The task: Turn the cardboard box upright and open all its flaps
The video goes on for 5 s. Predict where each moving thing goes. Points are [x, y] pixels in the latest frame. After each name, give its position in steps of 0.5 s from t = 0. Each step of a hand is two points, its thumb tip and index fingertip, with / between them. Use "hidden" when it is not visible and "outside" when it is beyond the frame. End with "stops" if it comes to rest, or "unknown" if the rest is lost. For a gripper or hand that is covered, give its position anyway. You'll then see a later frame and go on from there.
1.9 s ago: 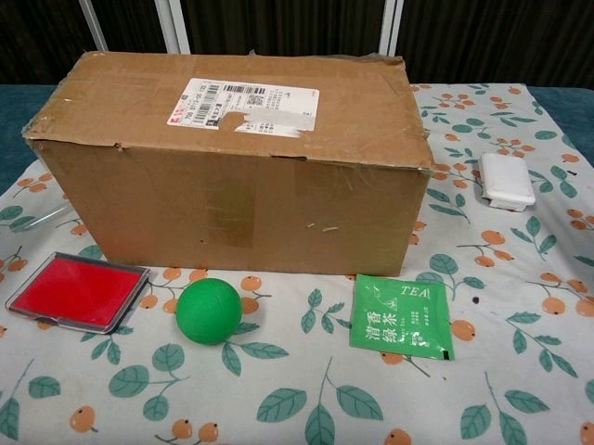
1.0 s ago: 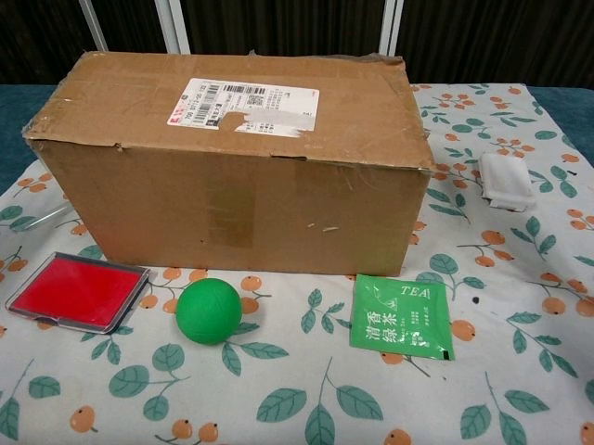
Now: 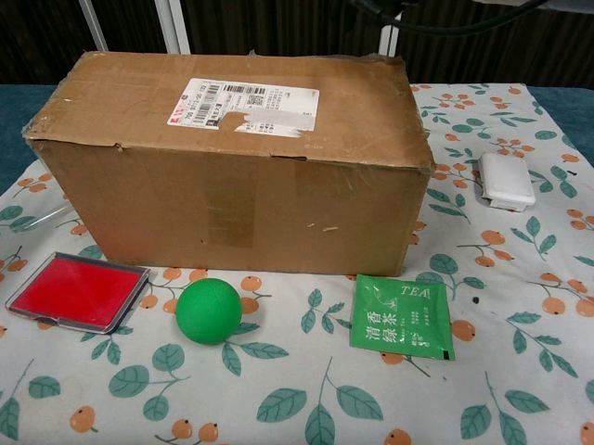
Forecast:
cardboard box: [232, 159] [232, 159] [233, 154] [234, 141] [233, 135] [232, 133] [232, 133] [232, 135] [233, 139] [236, 140] [221, 210]
green tea packet: [401, 317] [401, 317] [401, 317] [401, 317] [401, 317] [401, 317] [401, 317] [405, 323] [410, 332] stops
right robot hand: [394, 17]/[362, 19] [373, 46]/[342, 48] [354, 51]/[326, 51] [345, 21]/[320, 19] [343, 3]/[320, 3] outside outside outside outside outside [316, 22]/[277, 28]

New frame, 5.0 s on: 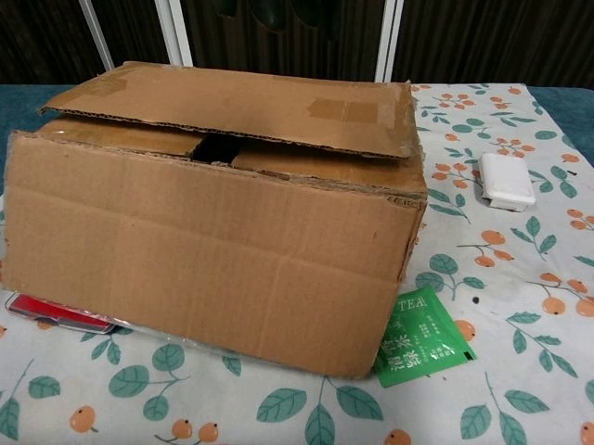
cardboard box: [221, 210] [225, 204] [225, 204] [225, 204] [225, 204] [225, 204] [225, 204] [225, 204] [227, 183] [226, 179] [225, 193]
left robot hand: outside outside outside outside outside [74, 107]/[56, 19] [96, 132]/[116, 9] [119, 119]/[164, 8] [153, 46]/[179, 1] outside outside

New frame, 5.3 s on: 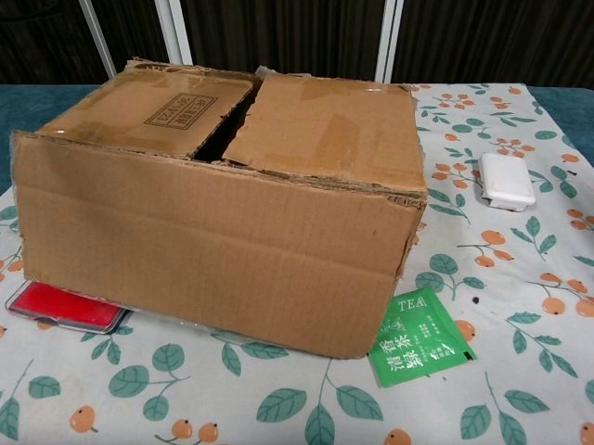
cardboard box: [225, 204] [225, 204] [225, 204] [225, 204] [225, 204] [225, 204] [225, 204] [225, 204] [231, 204] [239, 203] [240, 197]
right robot hand: outside outside outside outside outside [285, 29]/[260, 57] [247, 85]/[227, 107] [247, 110]/[227, 123] [266, 118]/[243, 125] [277, 104]/[255, 111] [277, 63]/[262, 76]

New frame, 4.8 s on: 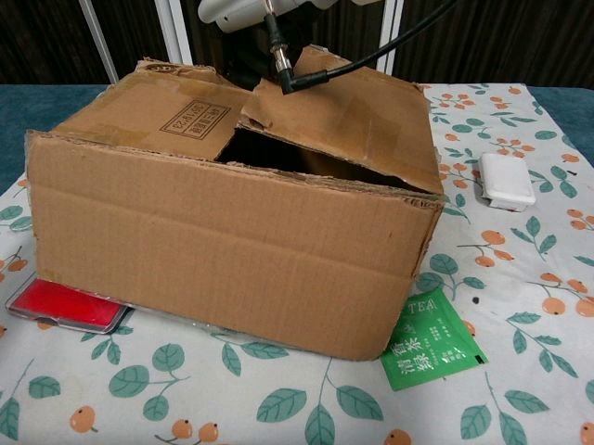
cardboard box: [239, 201] [241, 193] [242, 187] [246, 184] [254, 182] [256, 182] [255, 184] [255, 187] [275, 187] [266, 198] [266, 198]
right robot hand: [274, 79]/[257, 91] [287, 39]/[272, 53] [311, 9]/[295, 19] outside outside outside outside outside outside outside outside

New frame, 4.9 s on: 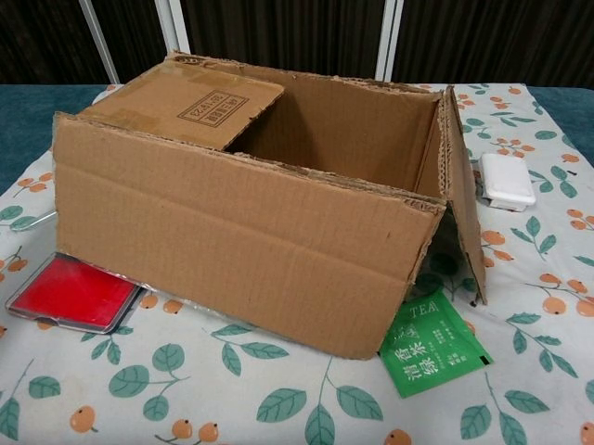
cardboard box: [266, 198] [266, 198] [266, 198] [266, 198] [266, 198] [266, 198] [266, 196] [261, 188] [253, 184] [255, 189] [265, 198]
left robot hand: outside outside [146, 16]/[190, 0] [263, 9]/[307, 51] [306, 109]/[318, 146] [295, 133]/[276, 160] [276, 82]/[249, 111] [246, 20]/[225, 49] outside outside outside

